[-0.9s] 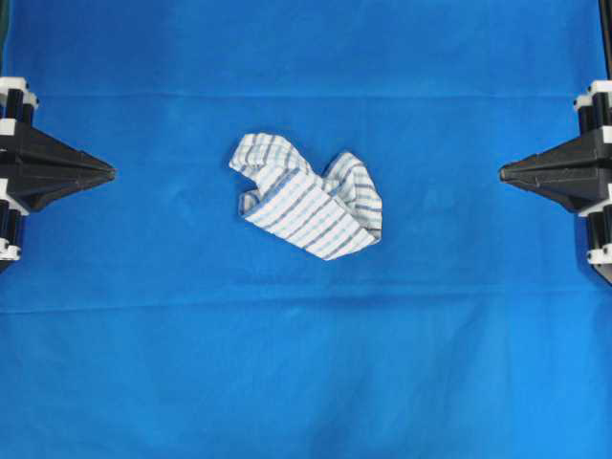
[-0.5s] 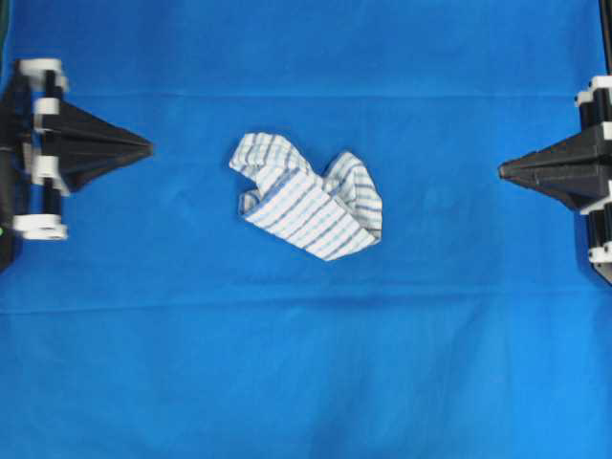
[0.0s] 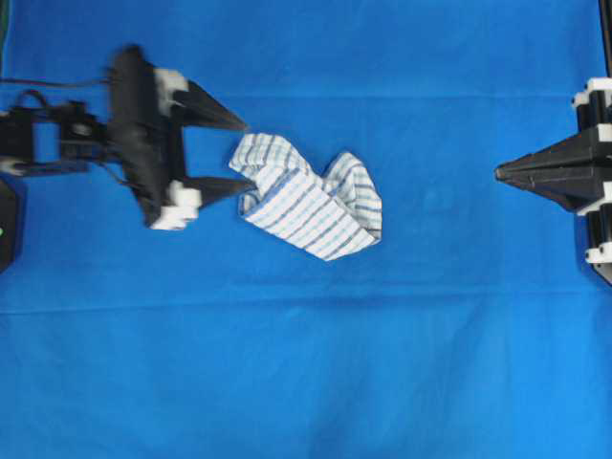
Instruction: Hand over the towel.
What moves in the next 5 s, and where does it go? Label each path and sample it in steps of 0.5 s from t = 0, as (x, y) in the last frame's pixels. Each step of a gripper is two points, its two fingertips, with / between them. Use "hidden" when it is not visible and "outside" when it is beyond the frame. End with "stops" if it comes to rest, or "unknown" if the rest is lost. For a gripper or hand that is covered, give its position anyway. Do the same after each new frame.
white towel with blue stripes: (310, 200) (310, 200) (319, 179) (327, 158) (330, 149) (330, 148) (329, 146) (302, 135) (303, 133) (324, 133) (363, 133)
robot's left gripper: (243, 116)/(251, 187) (284, 156)/(293, 215) (286, 177)/(289, 199) (300, 150)/(301, 159) (295, 117)/(296, 129) (295, 118)/(296, 129) (295, 118)/(296, 130) (296, 125)/(297, 136) (297, 124)/(298, 135) (290, 77)/(296, 156) (207, 71)/(210, 163)
robot's right gripper: (488, 184)/(486, 162) (478, 188)/(476, 167) (475, 189)/(474, 168) (475, 190)/(473, 169) (475, 190)/(473, 169) (456, 188)/(454, 166) (363, 214)/(360, 133) (272, 198)/(278, 123) (273, 176)/(275, 148) (296, 172)/(297, 143) (366, 167)/(366, 137)

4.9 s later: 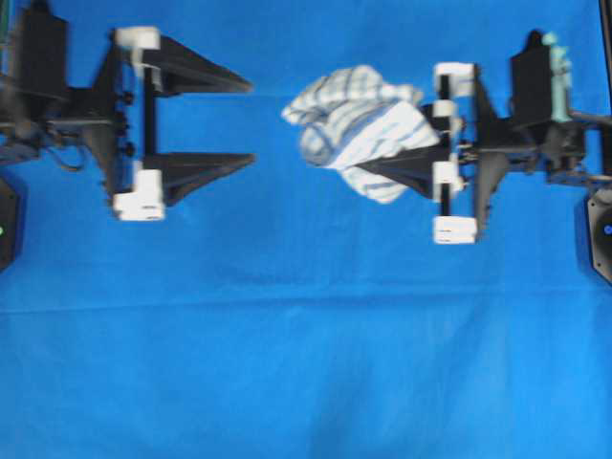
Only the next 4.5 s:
white towel with blue stripes: (363, 131) (360, 140) (332, 158) (330, 164) (335, 166) (340, 170) stops
robot's left gripper: (230, 70)/(234, 161) (181, 72)/(183, 164) (183, 74)/(185, 165) (184, 74)/(186, 165) (183, 74)/(185, 165) (184, 74)/(186, 165) (183, 74)/(185, 165) (163, 71)/(164, 163) (56, 76)/(58, 166) (50, 108)/(54, 186)
robot's right gripper: (347, 168)/(348, 138) (376, 170)/(376, 140) (319, 189)/(322, 165) (312, 198)/(316, 178) (306, 204)/(319, 150) (336, 151)/(349, 80) (413, 139)/(422, 58) (422, 140)/(431, 59) (533, 157)/(539, 77) (533, 174)/(542, 104)

